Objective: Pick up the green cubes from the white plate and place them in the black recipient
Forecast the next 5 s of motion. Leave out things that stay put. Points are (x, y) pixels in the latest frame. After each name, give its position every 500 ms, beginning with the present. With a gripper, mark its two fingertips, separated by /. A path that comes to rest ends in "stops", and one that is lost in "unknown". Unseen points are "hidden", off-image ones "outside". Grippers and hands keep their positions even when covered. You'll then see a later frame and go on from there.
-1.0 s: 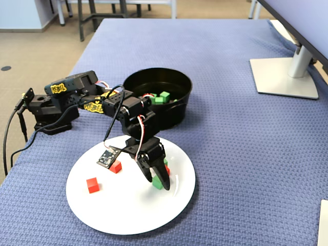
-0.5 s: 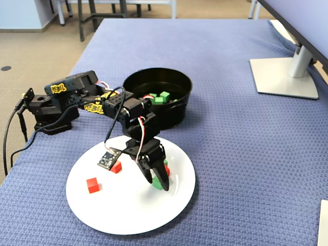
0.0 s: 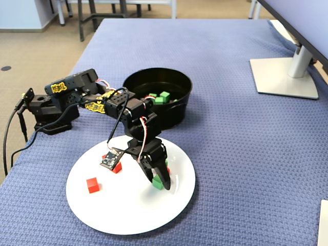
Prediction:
green cube: (158, 182) (159, 181) (155, 165) (135, 126) (154, 79) (156, 96) (154, 102) hidden (154, 102) stops
gripper: (156, 185)/(165, 189) (157, 182)/(165, 186) (158, 182)/(159, 182) (136, 128)/(137, 128) (161, 78)/(163, 77) (161, 79)/(182, 68) (152, 128)/(176, 114) (147, 156)/(170, 142) (150, 162)/(172, 150) (153, 168)/(173, 156) (155, 173)/(174, 163)

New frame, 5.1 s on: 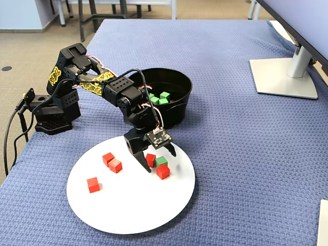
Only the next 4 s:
green cube: (161, 163) (161, 163) (162, 163) (162, 156) (159, 123) (161, 79) hidden hidden hidden
gripper: (155, 174)/(173, 164) (159, 172)/(173, 165) (161, 172)/(173, 165) (164, 171)/(166, 170) (155, 130)/(156, 130) (164, 76)/(166, 75) (158, 71)/(177, 60) (126, 94)/(126, 93) (115, 119)/(115, 119)

